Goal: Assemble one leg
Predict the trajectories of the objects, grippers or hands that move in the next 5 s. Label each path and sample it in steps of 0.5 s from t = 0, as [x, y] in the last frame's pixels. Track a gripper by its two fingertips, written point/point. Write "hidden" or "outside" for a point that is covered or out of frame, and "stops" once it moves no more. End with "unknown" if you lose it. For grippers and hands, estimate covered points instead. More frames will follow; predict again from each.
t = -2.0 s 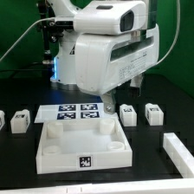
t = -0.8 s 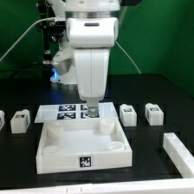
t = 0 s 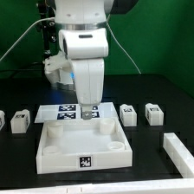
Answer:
white square tabletop: [84, 146] [84, 146] [84, 146] [86, 147] [86, 147] [102, 155] [119, 162] [133, 161] stops
gripper: [86, 116]/[82, 103] [82, 130]/[79, 117] [80, 133]/[78, 121] [78, 128]/[78, 126] [78, 128]/[78, 126] [81, 129]/[80, 128] [108, 142]/[108, 141] [120, 141]/[120, 140] [120, 145]/[118, 138] [121, 151]/[117, 134] [121, 151]/[116, 134]

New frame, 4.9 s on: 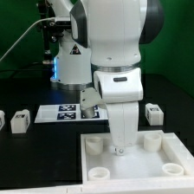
gripper: [121, 151]/[116, 134] [121, 151]/[116, 134] [117, 134]/[122, 119] [139, 115]/[162, 105] [147, 113]/[175, 107] [150, 106]/[178, 102] [149, 105]/[177, 101] [146, 109]/[173, 105] [144, 113]/[170, 109] [150, 113]/[165, 110] [151, 112]/[163, 111]

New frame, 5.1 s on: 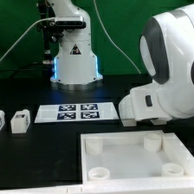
white table leg with tags: [157, 114] [157, 114] [161, 89] [161, 74] [156, 74] [149, 78] [150, 99] [172, 125] [172, 132] [174, 140] [173, 148]
gripper: [151, 112]/[163, 111] [151, 113]/[163, 111] [155, 91]/[168, 88] [154, 69]/[167, 67] [149, 68]/[164, 66] [138, 71]/[155, 69] [140, 94]/[157, 91] [158, 116]/[176, 112] [159, 124]/[176, 120] [161, 133]/[178, 128] [160, 142]/[177, 137]

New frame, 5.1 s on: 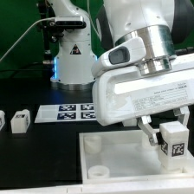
gripper: [161, 143]/[177, 138] [162, 143]/[179, 139] [152, 146]/[188, 137] [151, 146]/[188, 137] [148, 133]/[185, 124] [161, 114]/outside [163, 121]/outside [162, 121]/outside [150, 136]/[190, 124] [148, 147]/[189, 135] [160, 144]/[178, 139]

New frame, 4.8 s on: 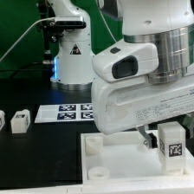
gripper: [153, 146]/[184, 137] [162, 144]/[181, 139] [164, 141]/[182, 144] [168, 140]/[181, 146] [173, 139]/[186, 148] [163, 136]/outside [158, 143]/outside [164, 144]/outside [167, 142]/[187, 145] [173, 143]/[182, 149] [169, 141]/[189, 153]

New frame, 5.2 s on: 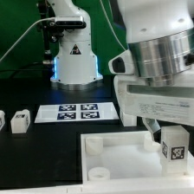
gripper: [164, 141]/outside [159, 145]/outside [164, 146]/outside [165, 145]/[185, 147] [171, 143]/[180, 150] [170, 141]/[185, 153] [164, 141]/outside [158, 147]/outside [166, 145]/outside [167, 144]/[185, 148] [174, 144]/[181, 151]

